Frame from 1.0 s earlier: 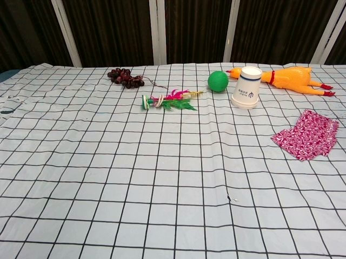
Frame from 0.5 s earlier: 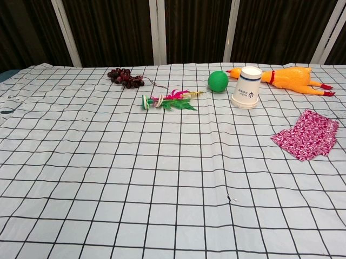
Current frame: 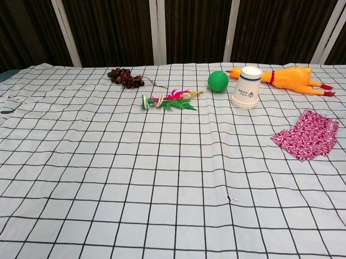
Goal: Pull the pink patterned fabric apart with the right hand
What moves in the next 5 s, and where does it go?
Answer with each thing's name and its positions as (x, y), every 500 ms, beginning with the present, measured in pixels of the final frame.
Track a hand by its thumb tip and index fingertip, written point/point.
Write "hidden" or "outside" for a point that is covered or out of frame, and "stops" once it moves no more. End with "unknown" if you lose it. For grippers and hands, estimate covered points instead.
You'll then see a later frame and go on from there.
pink patterned fabric piece: (295, 145) (295, 145) (295, 145) (295, 145) (295, 145) (288, 149) (282, 154) (277, 160) stops
right robot hand: outside (345, 129)/(340, 99) (345, 152)/(317, 126) (336, 163)/(300, 139) (325, 167)/(291, 145) (319, 173)/(284, 150) (314, 179)/(278, 156) (309, 185)/(270, 161) (309, 178)/(270, 153) (325, 159)/(290, 137) (329, 158)/(296, 137)

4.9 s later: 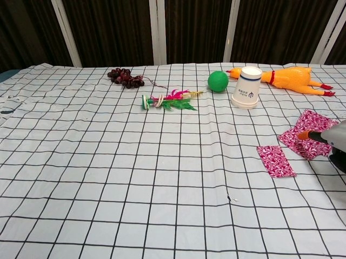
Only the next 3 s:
pink patterned fabric piece: (301, 144) (299, 143) (278, 137) (258, 131) (245, 125) stops
right robot hand: (330, 157)/(297, 137) (324, 161)/(292, 141) (299, 153)/(272, 133) (277, 145)/(253, 127) (259, 133)/(237, 116) (286, 120)/(257, 92) outside

